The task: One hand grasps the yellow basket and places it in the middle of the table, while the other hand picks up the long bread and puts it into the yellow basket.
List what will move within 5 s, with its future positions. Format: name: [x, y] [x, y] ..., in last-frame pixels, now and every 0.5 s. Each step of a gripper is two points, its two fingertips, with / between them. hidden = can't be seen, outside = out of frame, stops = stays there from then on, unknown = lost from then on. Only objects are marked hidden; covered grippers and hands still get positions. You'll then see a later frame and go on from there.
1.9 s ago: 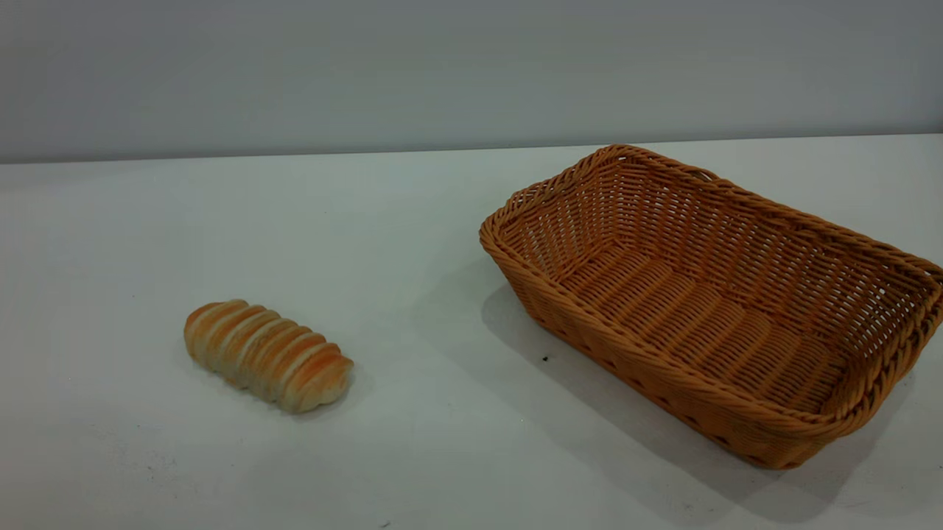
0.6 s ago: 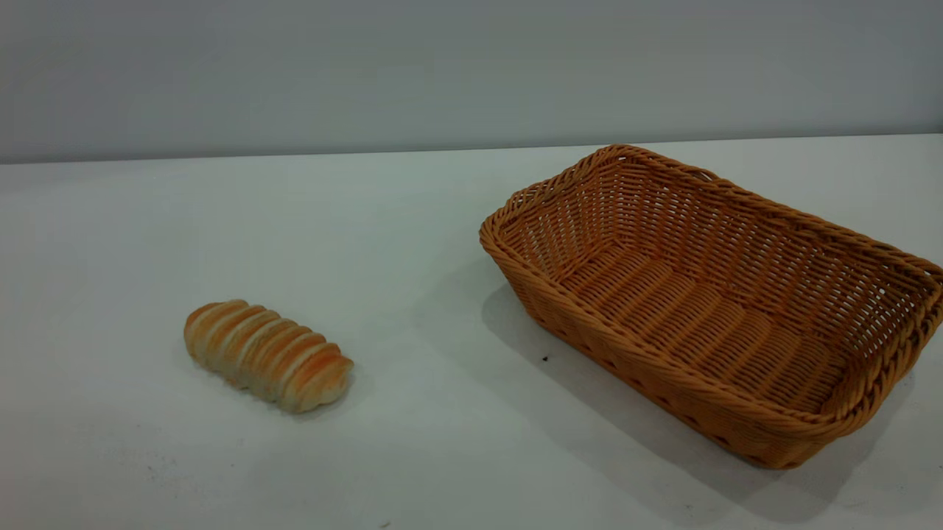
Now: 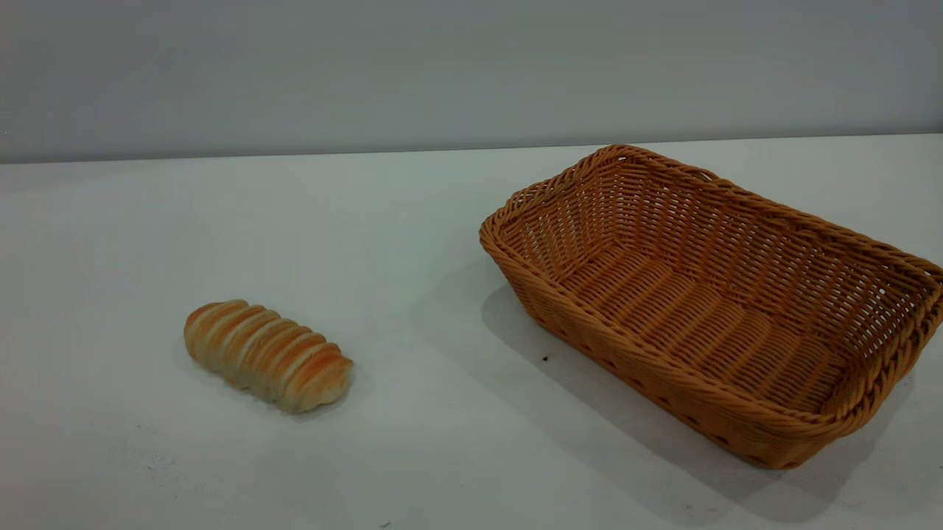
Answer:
woven wicker basket: [710, 306] [710, 306] [710, 306] [710, 306] [710, 306] [710, 306] [631, 297] [549, 315] [520, 327] stops
robot's left gripper: outside outside outside outside/[2, 266] outside/[10, 255] outside/[11, 253] outside/[11, 253] outside/[11, 253] outside/[19, 227] [46, 299]/[123, 274] [170, 293]/[231, 261]
robot's right gripper: outside outside outside [896, 265]/outside [859, 332]/outside [845, 375]/[901, 393] [818, 301]/[825, 303] [721, 310]/[728, 311] [684, 304]/[732, 308] [677, 217]/[747, 216] [694, 134]/[760, 146]

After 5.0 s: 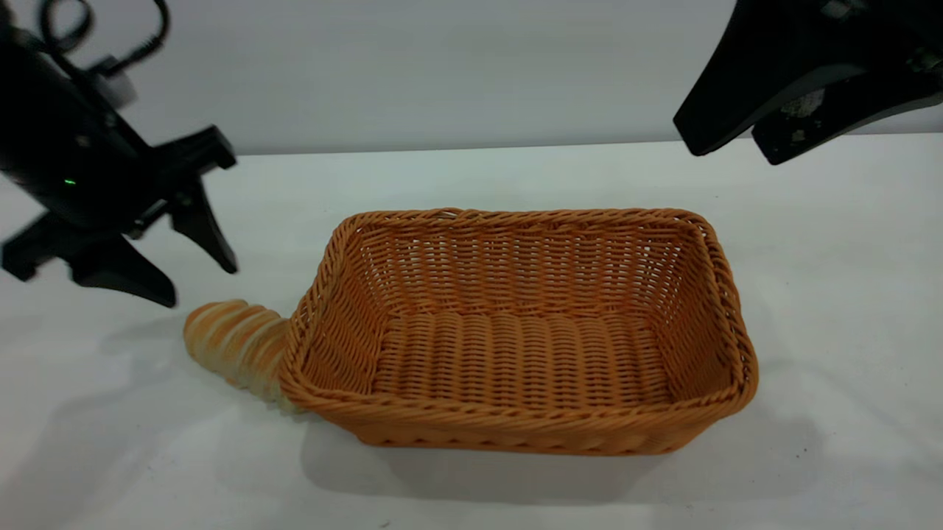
long ridged bread: [268, 355] [268, 355] [266, 357] [244, 366] [217, 250] [368, 209] [436, 277] [462, 346] stops
robot's left gripper: [170, 293]/[231, 261] [236, 321]/[288, 288] [246, 359]/[293, 329] [251, 349]/[257, 346] [207, 225]/[213, 223] [360, 176]/[366, 174] [459, 260]/[472, 259] [433, 182]/[489, 185] outside outside outside
robot's right gripper: [694, 134]/[760, 146] [724, 121]/[789, 138] [742, 121]/[806, 137] [754, 81]/[819, 101] [770, 81]/[831, 103] [793, 43]/[851, 68] outside/[888, 20] outside outside outside outside

